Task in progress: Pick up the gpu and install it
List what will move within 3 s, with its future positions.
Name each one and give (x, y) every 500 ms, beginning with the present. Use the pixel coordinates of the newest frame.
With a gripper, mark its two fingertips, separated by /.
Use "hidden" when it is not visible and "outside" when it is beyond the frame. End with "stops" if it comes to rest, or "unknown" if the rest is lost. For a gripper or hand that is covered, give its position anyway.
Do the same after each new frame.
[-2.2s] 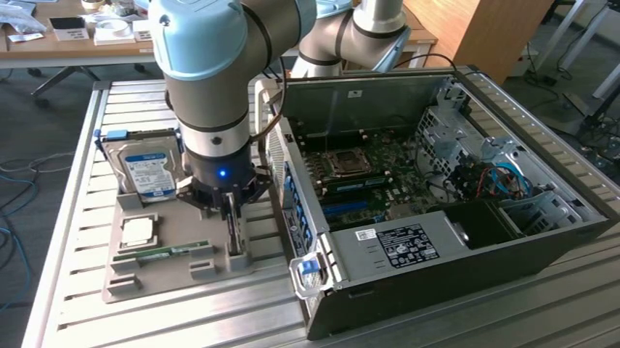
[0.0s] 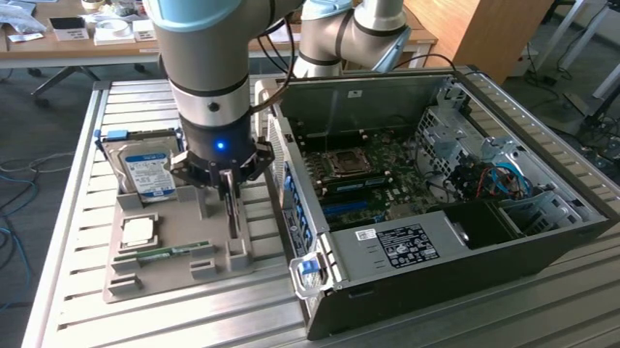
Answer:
graphics card: (231, 196) (230, 191) (229, 187) (228, 182) (228, 177) (227, 173) (227, 170)
gripper: (235, 193)/(224, 195) (234, 187)/(223, 189) (234, 182)/(222, 184) (233, 177)/(221, 179) (233, 173)/(221, 175) (233, 169)/(220, 171) (232, 164)/(219, 165)

